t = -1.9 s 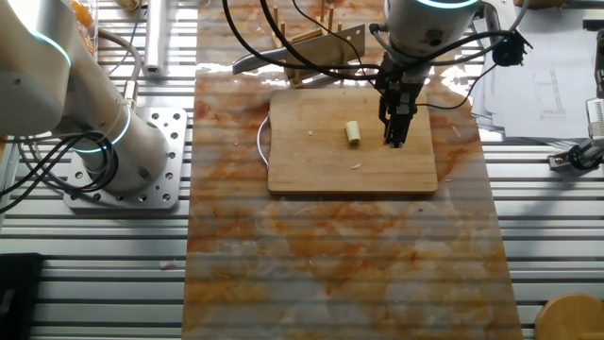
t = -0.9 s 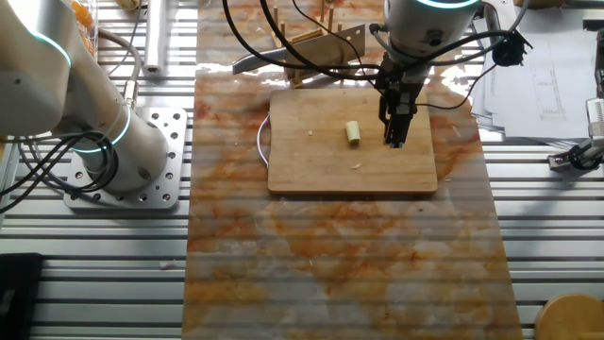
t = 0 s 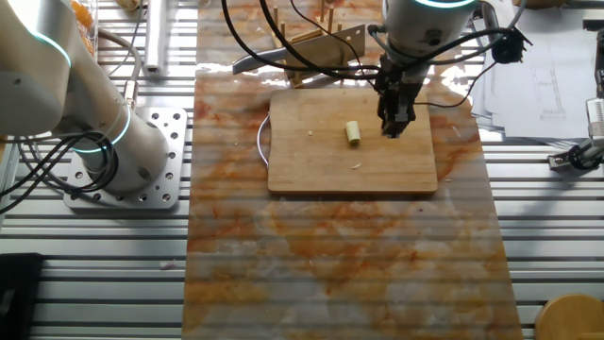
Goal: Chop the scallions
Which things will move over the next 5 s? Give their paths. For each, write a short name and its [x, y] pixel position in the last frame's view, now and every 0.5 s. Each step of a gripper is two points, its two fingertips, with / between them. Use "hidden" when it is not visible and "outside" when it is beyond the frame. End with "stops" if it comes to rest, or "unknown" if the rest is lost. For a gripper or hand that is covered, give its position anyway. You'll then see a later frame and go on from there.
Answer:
gripper: [383, 104]/[387, 133] [383, 107]/[384, 115] [379, 89]/[379, 89] [377, 89]/[377, 89] [377, 89]/[377, 89] [376, 89]/[376, 89] [376, 83]/[376, 83] [355, 39]/[357, 43] [340, 25]/[347, 38] stops

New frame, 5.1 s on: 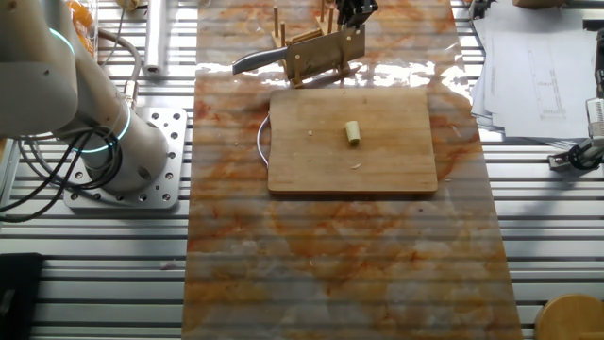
gripper: [342, 28]/[345, 35] [340, 27]/[346, 36] [320, 16]/[329, 29] [313, 26]/[322, 37] [313, 37]/[321, 48] [312, 45]/[321, 56] [313, 46]/[322, 57] [315, 49]/[320, 55] [316, 49]/[320, 55] [314, 51]/[322, 62] [315, 57]/[324, 67]

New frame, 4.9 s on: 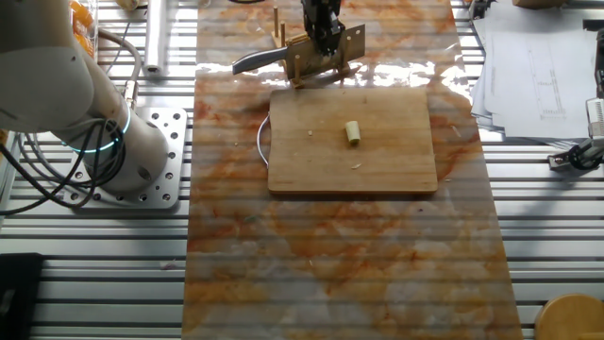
steel cleaver knife: [308, 53] [308, 53] [308, 53] [308, 53] [308, 54] [306, 53] [312, 32] [322, 27] [336, 28] [350, 29] [350, 29]
gripper: [315, 54]/[323, 65] [316, 59]/[324, 69] [314, 60]/[322, 70] [314, 61]/[322, 71] [315, 64]/[320, 69] [316, 66]/[317, 67] [321, 45]/[321, 45] [340, 29]/[341, 30] [355, 42]/[355, 43] stops

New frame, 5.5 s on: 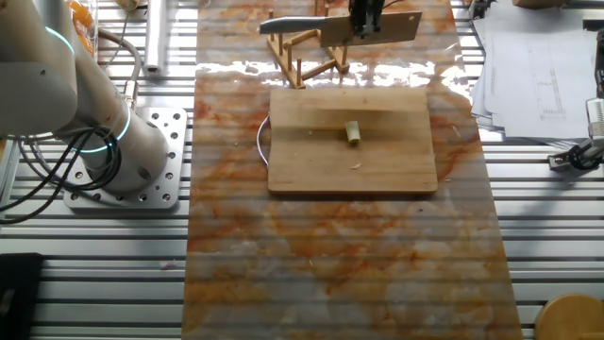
steel cleaver knife: [350, 28] [347, 71] [348, 95] [349, 105] [349, 106] [349, 107] [350, 109] [349, 108] [348, 108] [349, 111] [351, 113]
wooden peg rack: [309, 49] [309, 49] [309, 49] [309, 49] [309, 49] [309, 49] [309, 49] [309, 49] [309, 49] [309, 49] [332, 45]
gripper: [357, 42]/[357, 42] [353, 82]/[353, 82] [355, 109]/[355, 110] [356, 113]/[357, 114] [356, 116]/[356, 116] [356, 117]/[356, 118] stops

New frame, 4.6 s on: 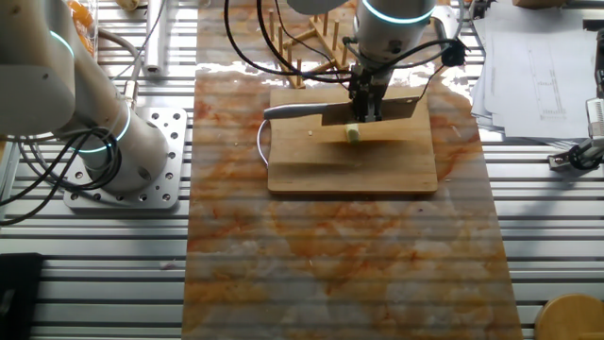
wooden peg rack: [309, 49] [338, 44] [434, 23] [449, 9] stops
gripper: [357, 119]/[357, 120] [360, 121]/[360, 121] [359, 120]/[359, 120] [356, 122]/[356, 122] [363, 124]/[363, 125] [363, 123]/[363, 123] [361, 122]/[361, 123] [360, 123]/[360, 124] [357, 121]/[358, 121] [352, 126]/[353, 127] [357, 132]/[357, 133]

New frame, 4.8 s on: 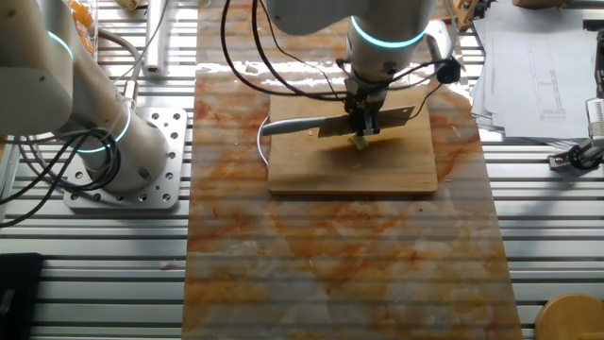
steel cleaver knife: [345, 123] [356, 120] [362, 118] [355, 111] [352, 110] [353, 117] [354, 125] [357, 130] [361, 134] [366, 137] [371, 140]
pale green scallion piece: [359, 141] [366, 137] stops
gripper: [354, 129]/[354, 130] [367, 129]/[367, 129] [371, 126]/[371, 127] [363, 122]/[363, 122] [359, 115]/[359, 115] [360, 122]/[361, 122] [362, 122]/[363, 123] [361, 124]/[362, 124] [367, 130]/[367, 130] [371, 130]/[371, 130] [371, 134]/[371, 134]

